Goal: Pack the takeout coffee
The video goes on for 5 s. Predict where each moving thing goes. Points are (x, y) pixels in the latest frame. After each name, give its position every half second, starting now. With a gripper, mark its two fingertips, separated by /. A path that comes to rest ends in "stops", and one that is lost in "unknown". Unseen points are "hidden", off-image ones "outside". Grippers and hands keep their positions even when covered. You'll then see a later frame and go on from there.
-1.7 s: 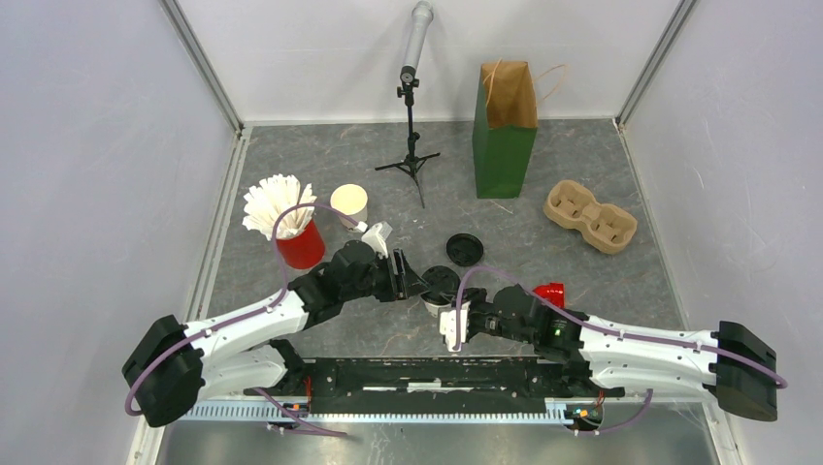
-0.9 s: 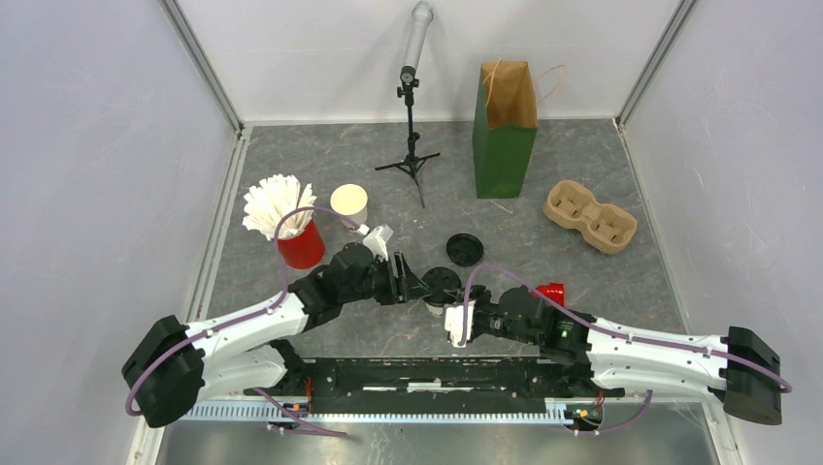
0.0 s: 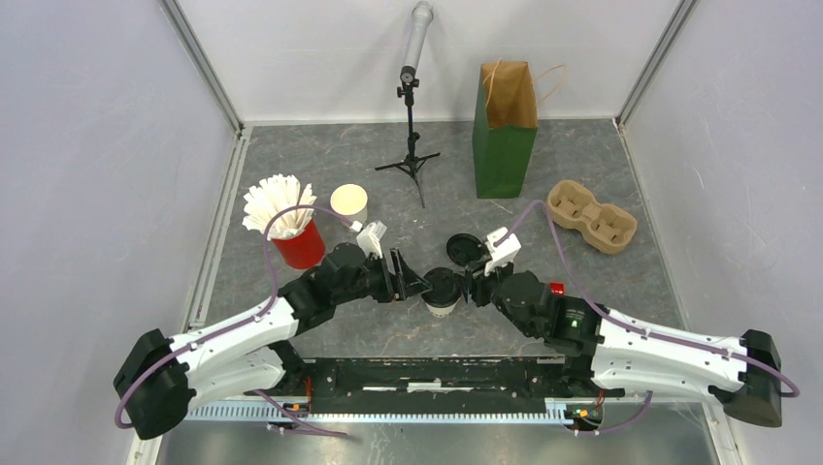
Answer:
white coffee cup with black lid: (441, 292) (441, 292) (441, 292) (442, 293) (444, 294) (445, 295) (445, 299) (445, 299) (452, 299) (457, 299) (459, 300)
robot's left gripper: (413, 286)/(430, 285) (413, 284)/(430, 283) (418, 284)/(431, 284) (419, 284)/(431, 284) (422, 285)/(434, 286) (427, 284)/(438, 285) (423, 297)/(438, 297) (426, 305)/(440, 301) (432, 304)/(441, 302) (444, 304)/(453, 302) (439, 306)/(453, 304)
robot's right gripper: (455, 272)/(470, 264) (456, 272)/(467, 267) (458, 278)/(466, 275) (457, 280)/(467, 275) (443, 278)/(445, 276) (448, 282)/(449, 281) stops

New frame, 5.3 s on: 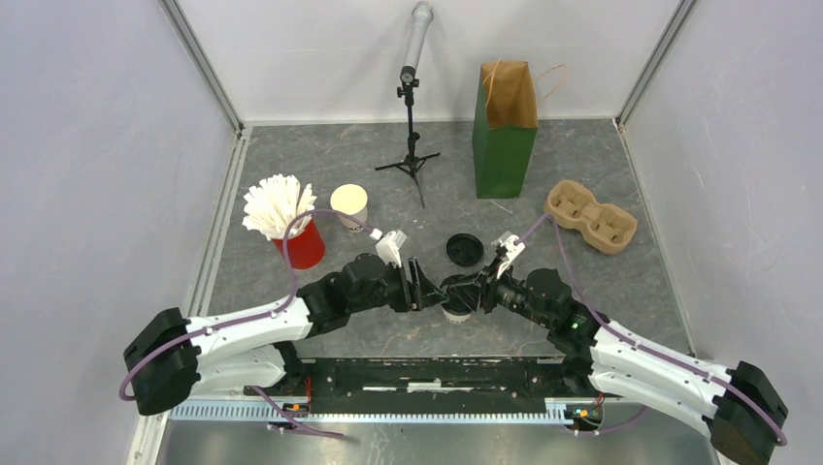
white coffee cup with black lid: (459, 298) (458, 298) (458, 298) (457, 298) (456, 298) (455, 298) (451, 297) (446, 295) stops
robot's left gripper: (431, 297)/(447, 296) (427, 286)/(447, 287) (432, 294)/(451, 295) (435, 294)/(451, 295) (438, 295)/(452, 295) (438, 296)/(450, 295) (435, 300)/(447, 299) (430, 304)/(448, 303) (413, 287)/(435, 286) (413, 277)/(435, 281) (418, 280)/(434, 283)
robot's right gripper: (450, 287)/(457, 280) (459, 290)/(482, 280) (462, 296)/(484, 288) (459, 302)/(475, 295) (460, 300)/(472, 294) (460, 299)/(472, 294) (455, 299)/(467, 290) (446, 290)/(460, 274) (452, 291)/(472, 273) (455, 295)/(470, 284) (453, 299)/(463, 294)

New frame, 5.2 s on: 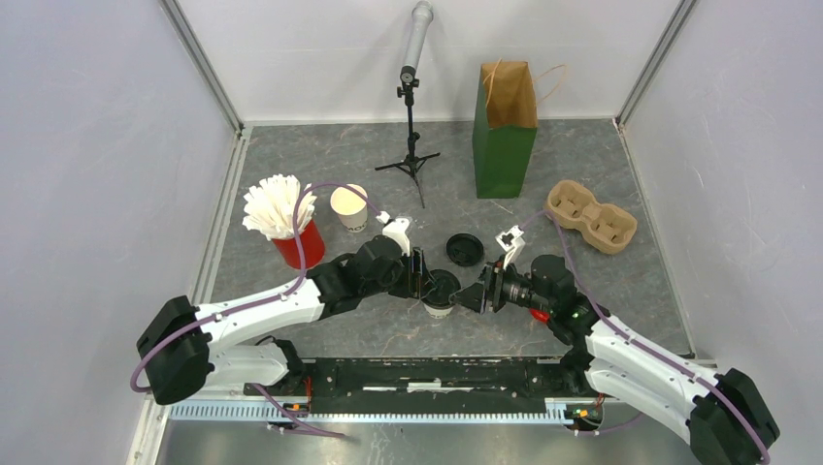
robot's left gripper: (419, 280)/(435, 283) (421, 280)/(436, 282) (421, 280)/(435, 283) (422, 280)/(435, 283) (422, 280)/(435, 283) (423, 278)/(436, 280) (423, 277)/(435, 278) (429, 285)/(441, 287) (434, 288)/(445, 290) (437, 287)/(448, 290) (430, 233)/(456, 241)
robot's right gripper: (450, 297)/(462, 290) (452, 305)/(459, 302) (455, 313)/(464, 309) (449, 300)/(459, 297) (451, 298)/(457, 296) (451, 296)/(456, 295) (452, 293)/(456, 292) (461, 279)/(472, 274) (459, 292)/(468, 288) (461, 290)/(470, 286) (457, 267)/(483, 249)

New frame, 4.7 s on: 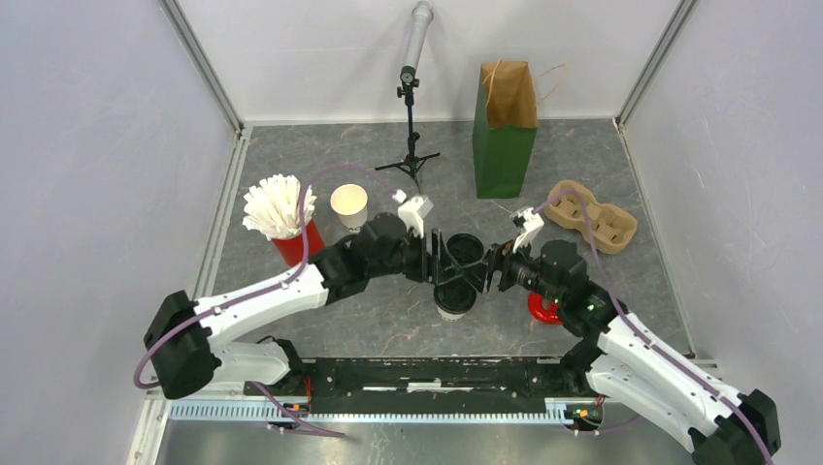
white coffee cup with black lid: (454, 297) (447, 294) (447, 294) (447, 294) (447, 294) (472, 283) (498, 271) (520, 256) (529, 247) hidden (529, 247)
robot's left gripper: (442, 266)/(462, 270) (397, 234)/(428, 243) (366, 258)/(398, 267) (361, 260)/(394, 272) (356, 263)/(389, 276) (356, 263)/(388, 276) (355, 264)/(387, 276) (352, 268)/(385, 281) (352, 268)/(385, 282) (345, 266)/(379, 279) (341, 263)/(374, 275)
robot's right gripper: (458, 271)/(479, 259) (447, 291)/(471, 266) (436, 302)/(458, 272) (435, 297)/(459, 269) (435, 295)/(459, 266) (437, 300)/(458, 274) (463, 290)/(488, 270) (514, 242)/(544, 233) (514, 234)/(550, 225) (483, 235)/(511, 222) (453, 261)/(464, 252)

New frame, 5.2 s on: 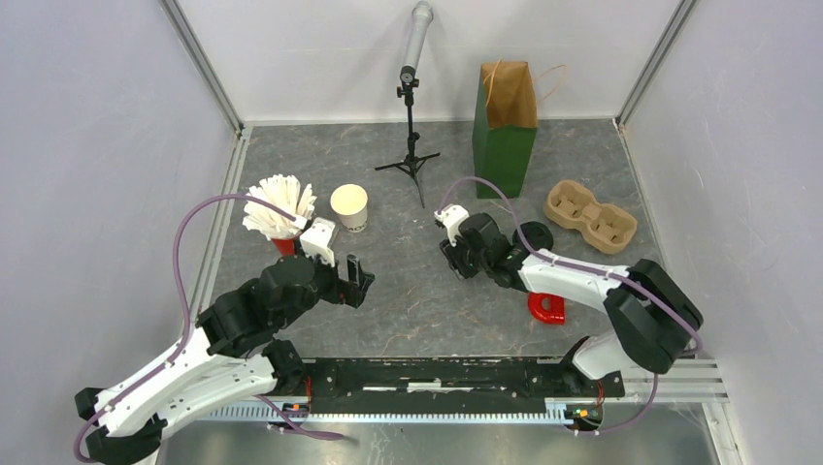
white paper cup: (350, 207) (350, 207) hidden (350, 207) (353, 209) (376, 228) (421, 280) stops
black plastic lid: (464, 249) (464, 249) (471, 237) (485, 236) (492, 242) (499, 244) (508, 250) (490, 265) (473, 279) (451, 300) (446, 308)
robot's left gripper: (339, 262)/(372, 274) (342, 262)/(372, 273) (358, 225)/(383, 234) (359, 207)/(371, 212) (361, 212)/(366, 214) (387, 221)/(387, 221) (430, 284)/(430, 284) (435, 282)/(445, 290) (426, 256)/(441, 282) (433, 284)/(430, 322) (451, 291)/(443, 325)
robot's right gripper: (451, 265)/(461, 257) (452, 264)/(452, 264) (460, 250)/(460, 250) (478, 250)/(478, 250) (485, 257)/(485, 257) (490, 256)/(490, 256) (505, 262)/(505, 262) (506, 265)/(506, 265) (480, 287)/(480, 287) (458, 314)/(458, 314) (456, 319)/(456, 319)

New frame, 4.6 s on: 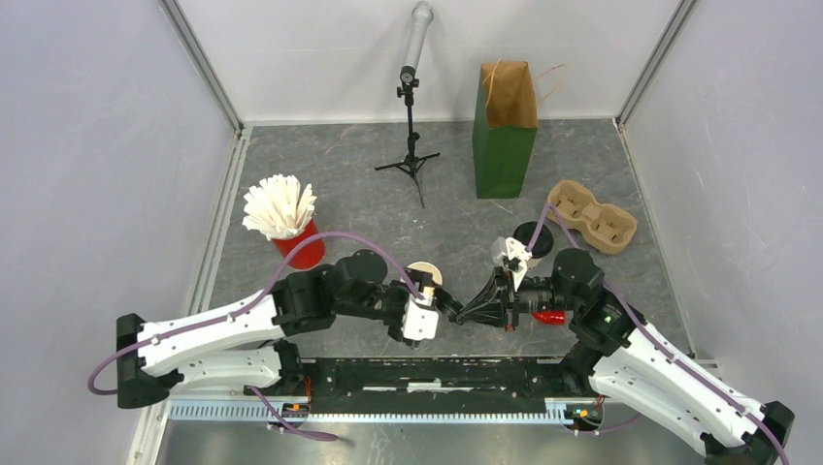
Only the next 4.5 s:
black plastic lid: (446, 304) (446, 308) (445, 307) (439, 274) (435, 257) (439, 261) (440, 261) (440, 261) (433, 264) (419, 277)
robot's left gripper: (441, 288)/(434, 325) (451, 293)/(444, 323) (445, 302)/(443, 313) (438, 269)/(441, 277) (430, 250)/(435, 254) (437, 255)/(441, 257) (438, 255)/(442, 258) (438, 254)/(444, 258) (409, 242)/(440, 256) (370, 229)/(401, 235)
robot's right gripper: (457, 316)/(457, 316) (456, 319)/(456, 319) (453, 313)/(453, 311) (459, 284)/(476, 247) (459, 265)/(481, 223) (445, 280)/(461, 235) (441, 287)/(454, 243) (441, 284)/(453, 245) (441, 284)/(454, 250) (442, 289)/(456, 263)

